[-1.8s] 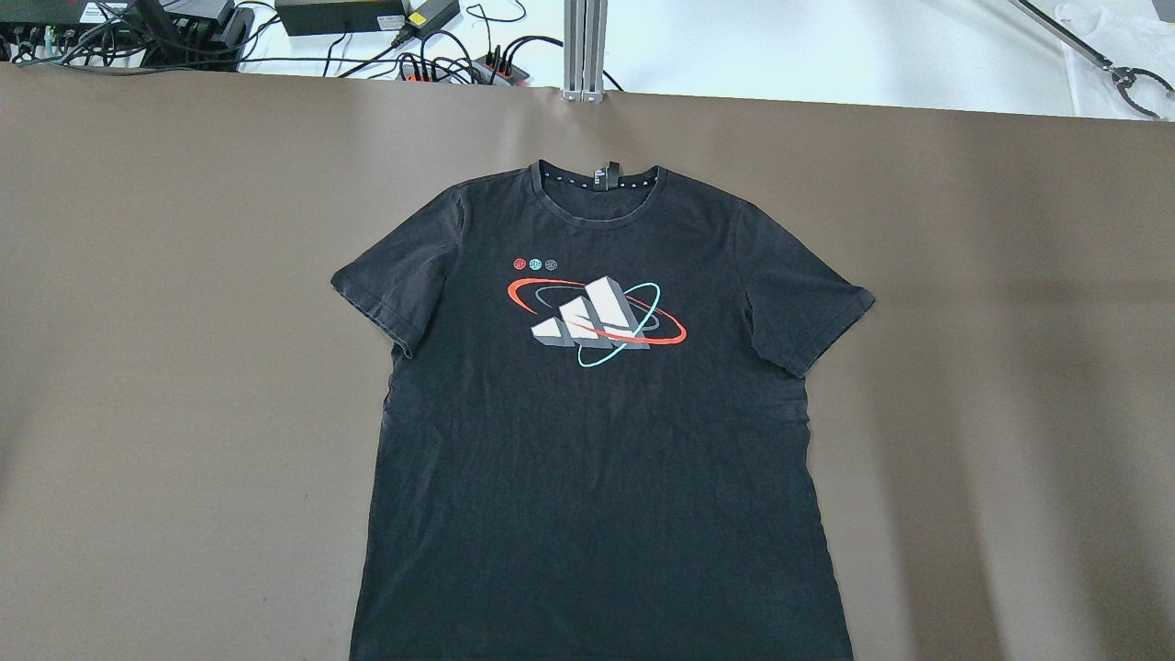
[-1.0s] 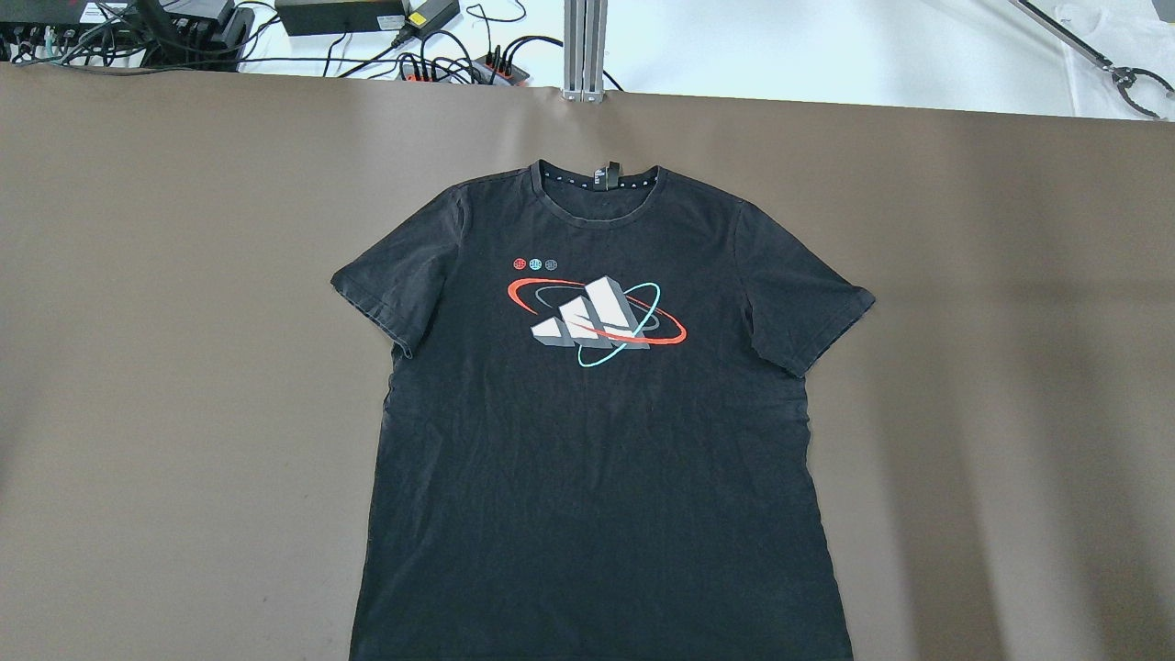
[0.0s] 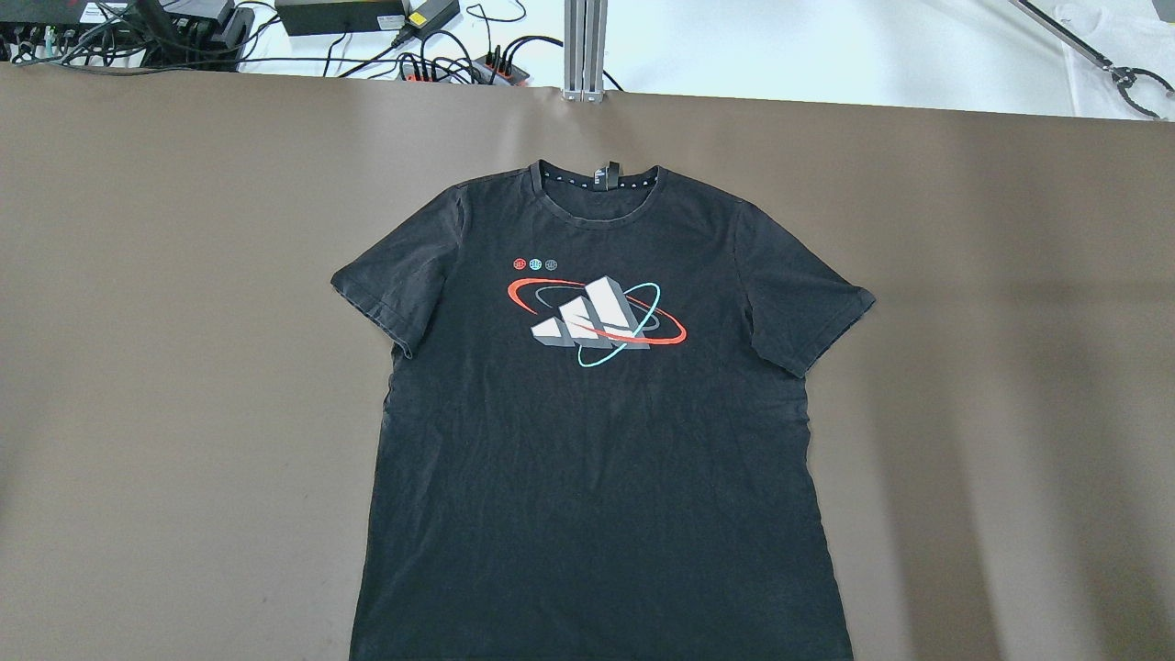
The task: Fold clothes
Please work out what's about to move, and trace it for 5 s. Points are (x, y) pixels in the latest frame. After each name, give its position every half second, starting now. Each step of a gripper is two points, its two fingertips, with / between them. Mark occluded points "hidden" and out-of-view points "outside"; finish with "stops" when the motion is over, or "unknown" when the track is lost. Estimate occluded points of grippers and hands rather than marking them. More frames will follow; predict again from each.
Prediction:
robot's right gripper: outside outside (981, 258)/(1041, 259) (896, 282)/(944, 281) (867, 295)/(908, 293) (853, 300)/(886, 298) (858, 298)/(859, 298) (825, 288)/(825, 288) (756, 292)/(757, 292) (727, 284)/(728, 284) (714, 295)/(715, 295)

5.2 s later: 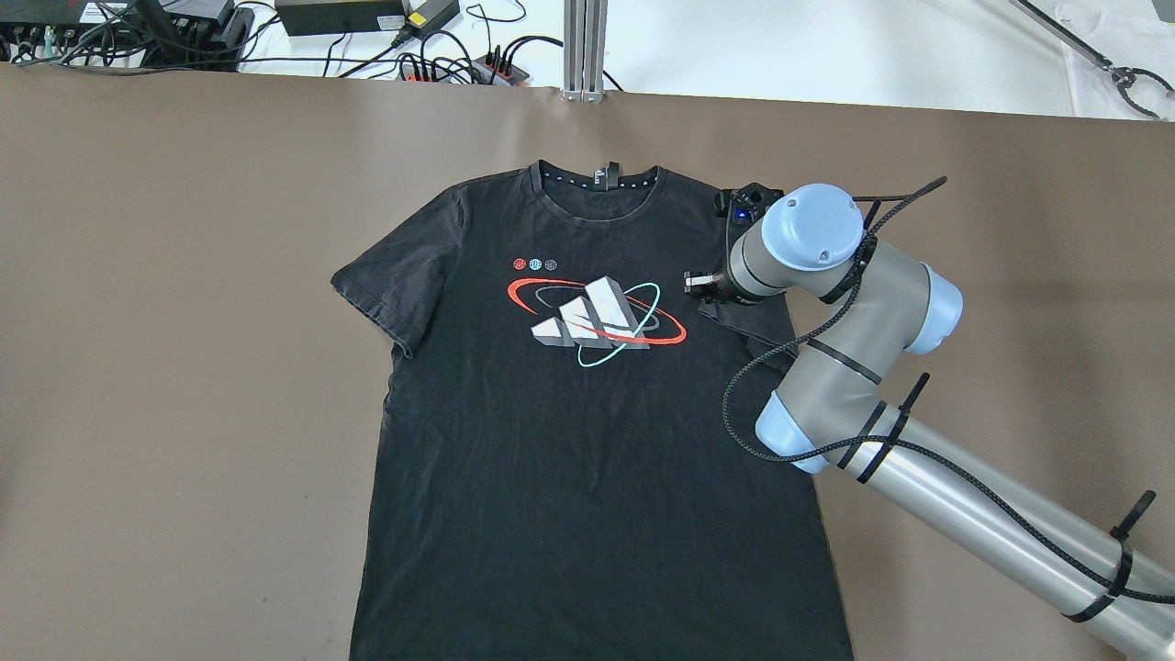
robot's left gripper: outside outside (108, 280)/(159, 288) (283, 300)/(318, 302) (317, 291)/(344, 292) (325, 288)/(344, 289) (331, 282)/(348, 283) (338, 280)/(338, 280) (362, 263)/(363, 263) (419, 238)/(420, 238) (458, 244)/(458, 243)
robot's right gripper: (712, 297)/(715, 297) (685, 294)/(742, 294) (697, 303)/(758, 303) (704, 307)/(764, 307) stops

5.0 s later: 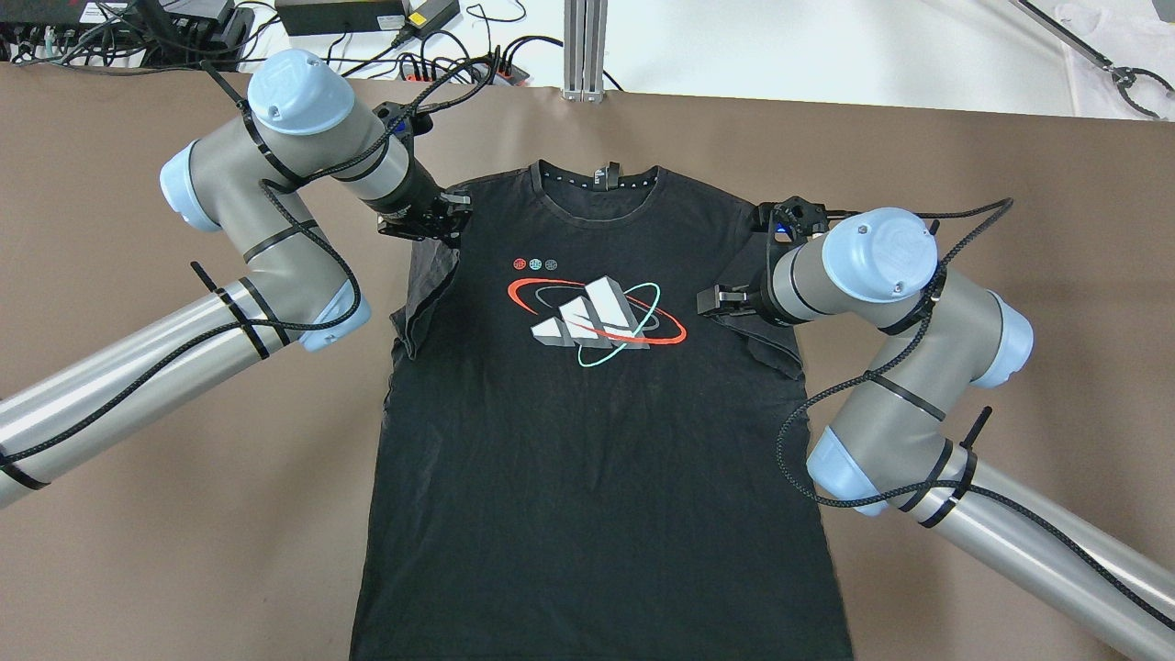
robot's left gripper: (457, 244)/(458, 243) (478, 267)/(478, 266) (459, 265)/(485, 260) (418, 298)/(476, 285) (403, 344)/(462, 330) (414, 323)/(473, 311) (421, 293)/(479, 285) (425, 308)/(482, 299) (426, 336)/(484, 326) (389, 372)/(448, 362) (357, 434)/(418, 418)
robot's right gripper: (709, 309)/(769, 309) (712, 312)/(773, 312) (715, 313)/(775, 313) (714, 313)/(775, 316) (719, 319)/(780, 322) (715, 325)/(777, 329) (716, 330)/(777, 333) (717, 331)/(778, 334) (718, 333)/(780, 336) (714, 348)/(775, 355) (716, 445)/(779, 465)

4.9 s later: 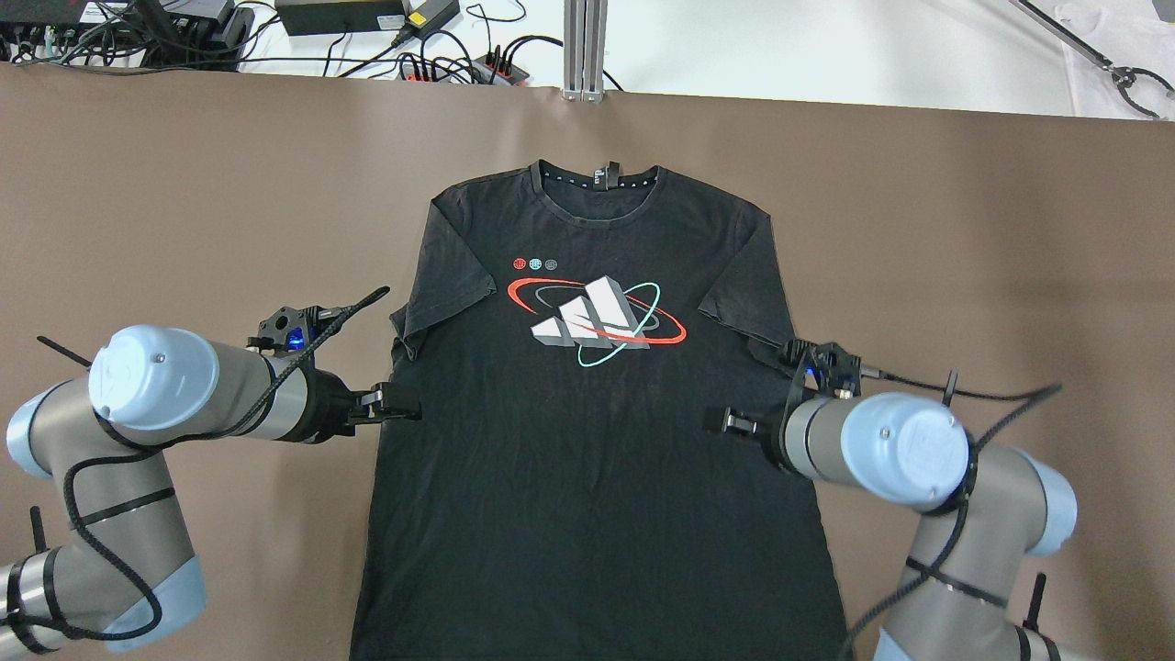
robot's left gripper: (358, 423)/(419, 409) (361, 443)/(421, 425) (370, 450)/(431, 432) (371, 449)/(432, 431) (369, 451)/(429, 433) (369, 524)/(429, 500) (327, 631)/(388, 608) outside outside outside outside
robot's right gripper: (718, 413)/(780, 429) (746, 536)/(806, 565) (816, 613)/(864, 638) (829, 658)/outside outside outside outside outside outside outside outside

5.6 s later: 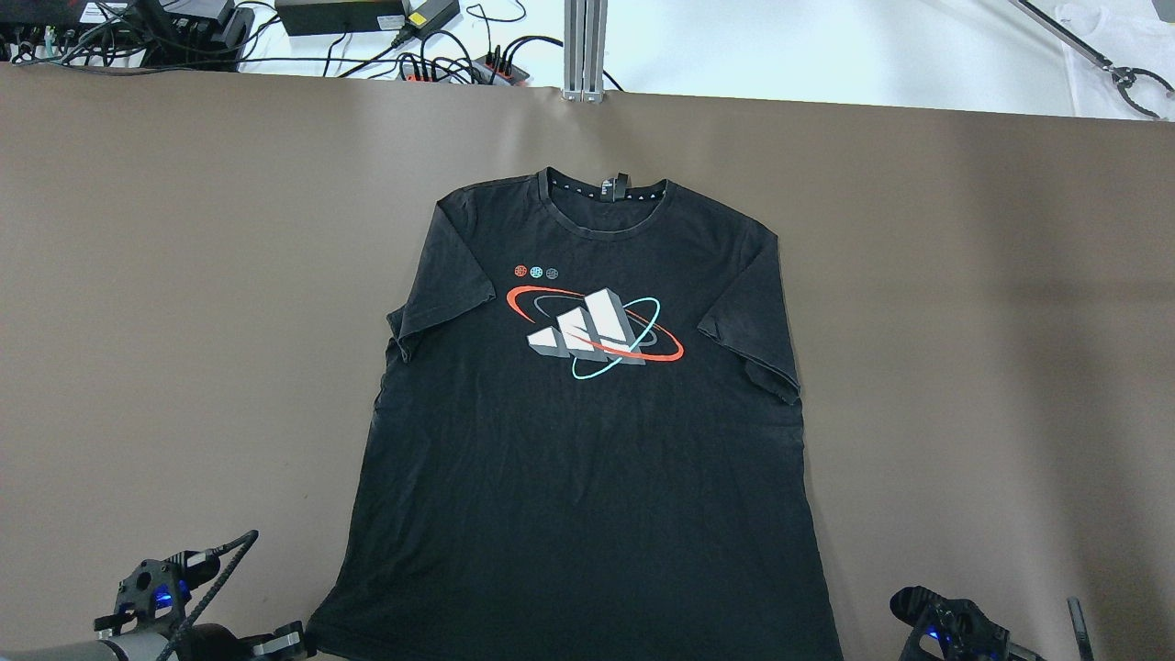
black printed T-shirt: (591, 437) (594, 408) (597, 380) (600, 354) (599, 329) (599, 315) (599, 308) stops
robot's left gripper: (312, 644)/(313, 643) (340, 593)/(341, 592) (376, 455)/(377, 454) (392, 363)/(393, 363) (354, 304)/(355, 303) (357, 261)/(358, 261) (377, 240)/(378, 239) (389, 234)/(389, 233) (396, 218)/(398, 217) (387, 214)/(411, 203) (378, 211)/(420, 192)
robot's right gripper: outside outside (860, 522)/(861, 522) (856, 412)/(857, 413) (855, 305)/(856, 305) (827, 252)/(827, 253) (822, 225)/(823, 225) (820, 220)/(820, 220) (794, 191)/(810, 202) (793, 209)/(823, 232) (801, 341)/(831, 365)

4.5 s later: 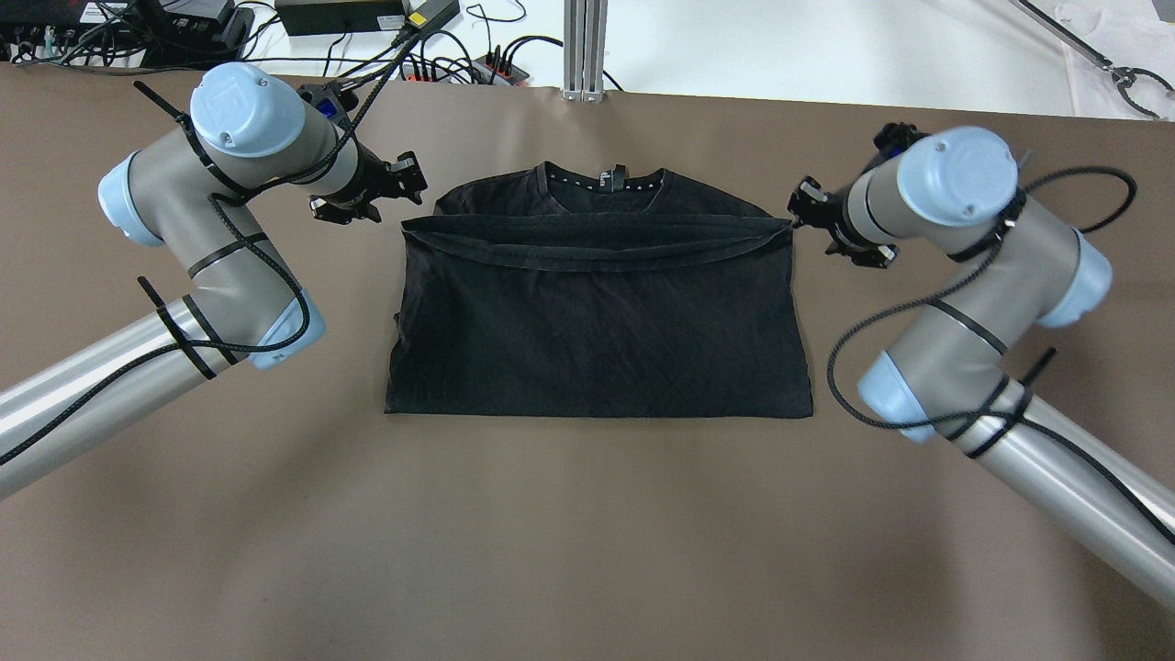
black printed T-shirt: (599, 301) (599, 301) (599, 301) (599, 301) (599, 320) (609, 400) (620, 485) (624, 503) stops
robot's left gripper: (386, 214)/(413, 202) (378, 210)/(420, 192) (378, 207)/(422, 188) (381, 207)/(424, 187) (380, 208)/(423, 188) (376, 210)/(419, 190) (375, 220)/(420, 198) (366, 294)/(412, 270) (360, 413)/(407, 392) (374, 435)/(420, 416) (378, 434)/(411, 420)
robot's right gripper: (795, 214)/(825, 238) (800, 345)/(830, 369) (793, 388)/(822, 412) (797, 403)/(806, 411) (793, 425)/(795, 427) (738, 628)/(740, 630) outside (699, 641)/outside (710, 524)/(773, 573) (723, 484)/(784, 532) (738, 462)/(799, 508)

